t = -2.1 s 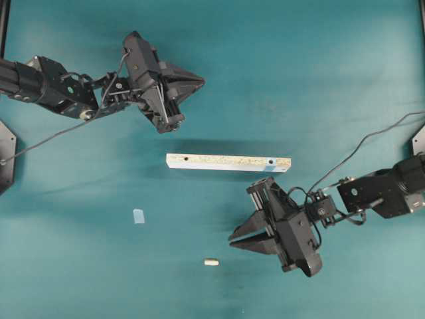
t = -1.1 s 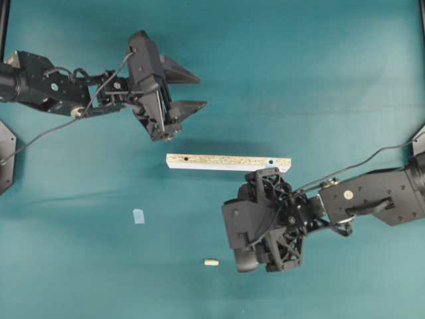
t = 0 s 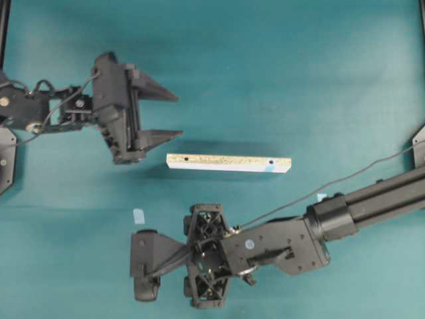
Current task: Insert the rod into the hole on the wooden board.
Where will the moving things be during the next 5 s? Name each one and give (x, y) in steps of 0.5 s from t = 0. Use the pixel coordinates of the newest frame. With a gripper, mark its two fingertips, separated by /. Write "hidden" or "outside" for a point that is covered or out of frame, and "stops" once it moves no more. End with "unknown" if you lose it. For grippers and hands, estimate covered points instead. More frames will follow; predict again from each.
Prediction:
robot's left gripper: (177, 94)/(182, 138) (170, 128)/(169, 172) (180, 134)/(179, 175) (184, 136)/(183, 176) stops
robot's right gripper: (180, 280)/(185, 237) (180, 283)/(190, 240) (180, 282)/(190, 240) (186, 282)/(196, 240) (189, 280)/(198, 240) (191, 274)/(197, 247) (194, 275)/(199, 253) (192, 273)/(196, 252) (194, 268)/(195, 261) (194, 267)/(195, 261) (187, 254)/(187, 248)

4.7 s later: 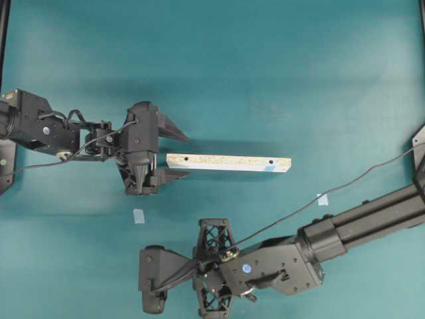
short wooden rod: hidden hidden hidden (204, 191) (240, 175) (240, 175) (241, 175) (242, 175) (243, 173) (245, 171) (256, 159)
robot's left gripper: (187, 135)/(186, 176) (187, 135)/(186, 176) (187, 136)/(186, 176) (184, 148)/(181, 188) (186, 147)/(183, 188) (187, 152)/(185, 178) (186, 153)/(185, 172) (186, 147)/(186, 165) (186, 149)/(186, 163) stops
robot's right gripper: (193, 265)/(194, 259) (187, 253)/(188, 247) (180, 232)/(181, 226) (200, 195)/(200, 189) (241, 177)/(241, 172) (244, 177)/(243, 171) (244, 176)/(243, 170) (243, 176)/(243, 170) (244, 175)/(244, 169) (246, 172)/(245, 167) (253, 161)/(253, 156)

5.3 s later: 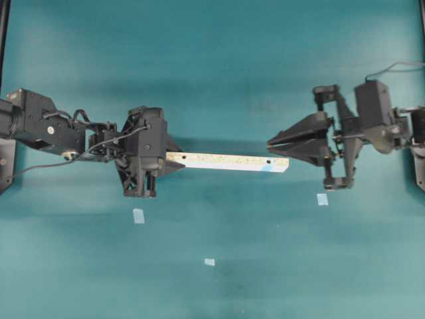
short wooden rod: (270, 146) (270, 152) (270, 157) (270, 160) (268, 160) (266, 161) (264, 161) (264, 160) (265, 160) stops
robot's right gripper: (274, 149)/(273, 143) (303, 139)/(303, 134) (275, 153)/(274, 147) (276, 164)/(275, 158) (273, 163)/(272, 157) (269, 165)/(268, 159) (267, 164)/(267, 159) (267, 164)/(267, 159) (268, 167)/(268, 161) (272, 168)/(272, 162) (272, 168)/(272, 163)

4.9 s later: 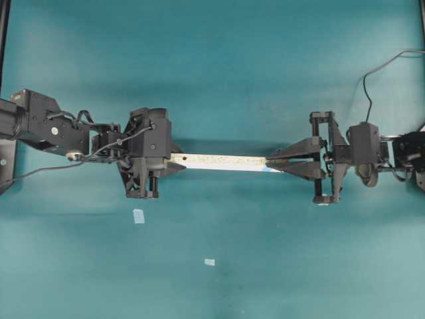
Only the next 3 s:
robot's right gripper: (272, 168)/(272, 163) (276, 164)/(275, 159) (269, 167)/(269, 161) (275, 167)/(275, 162) (276, 166)/(276, 162) (277, 166)/(278, 161) (273, 180)/(274, 145)

